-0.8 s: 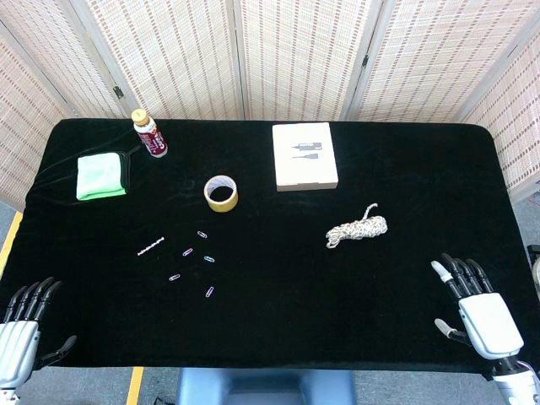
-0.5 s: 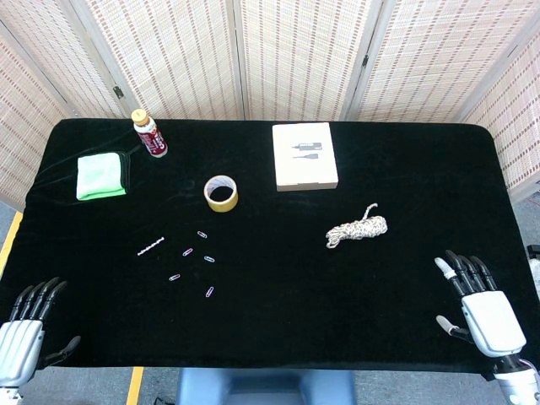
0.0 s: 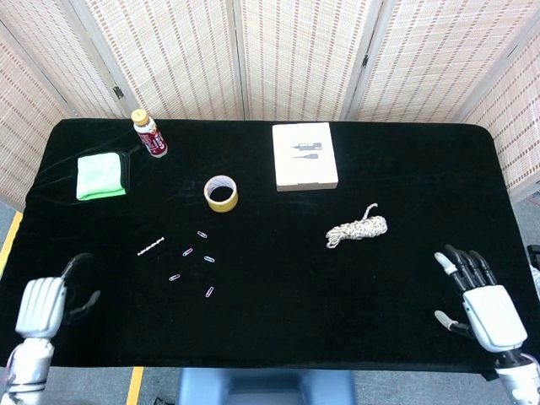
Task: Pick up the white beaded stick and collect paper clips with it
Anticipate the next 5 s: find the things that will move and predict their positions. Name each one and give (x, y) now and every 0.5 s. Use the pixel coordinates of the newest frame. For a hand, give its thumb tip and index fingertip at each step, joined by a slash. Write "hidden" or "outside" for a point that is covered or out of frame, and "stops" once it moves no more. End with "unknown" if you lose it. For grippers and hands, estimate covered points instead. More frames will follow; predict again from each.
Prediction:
white beaded stick: (151, 246) (151, 246) (151, 246) (151, 246) (150, 247) (148, 247) (144, 245) (141, 243) (152, 260) (163, 271) (171, 278)
left robot hand: (98, 293)/(89, 256) (124, 261)/(117, 237) (148, 257)/(143, 238) (149, 257)/(145, 243) (146, 255)/(143, 245) (144, 255)/(141, 247) (139, 253)/(136, 244) (136, 251)/(132, 242) (146, 267)/(143, 258) (157, 278)/(154, 269) (164, 285)/(161, 276)
right robot hand: (437, 313)/(437, 255) (448, 302)/(453, 243) (453, 302)/(462, 242) (455, 302)/(465, 242) (456, 302)/(466, 242) (455, 301)/(465, 241) (453, 302)/(463, 242) (453, 303)/(462, 244) (452, 307)/(462, 248) (454, 310)/(464, 251) (456, 313)/(467, 253)

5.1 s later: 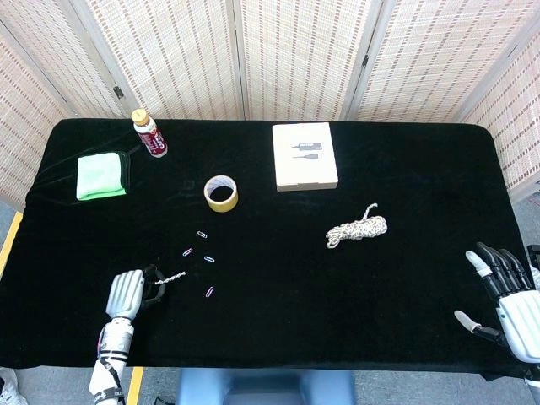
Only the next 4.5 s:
white beaded stick: (170, 278) (167, 279) (183, 288) (196, 293) (203, 296) (187, 284) (158, 274) (135, 287) (132, 292) (132, 292)
pale pink paper clip: (175, 277) (172, 277) (188, 285) (201, 290) (208, 293) (192, 281) (163, 271) (131, 290) (125, 298) (125, 298)
purple paper clip: (209, 292) (209, 292) (209, 292) (209, 292) (210, 293) (195, 283) (166, 273) (132, 293) (126, 300) (126, 300)
left robot hand: (164, 285)/(160, 276) (160, 286)/(158, 278) (176, 294)/(173, 286) (189, 298)/(187, 290) (196, 300)/(194, 292) (180, 290)/(178, 281) (151, 281)/(148, 273) (145, 289)/(133, 258) (134, 296)/(114, 247) (76, 329)/(51, 275)
right robot hand: (456, 312)/(467, 252) (455, 312)/(466, 253) (463, 309)/(481, 249) (474, 315)/(499, 256) (480, 319)/(509, 260) (479, 317)/(506, 259) (475, 314)/(500, 256) (473, 314)/(497, 255) (472, 314)/(496, 255) (465, 313)/(482, 253)

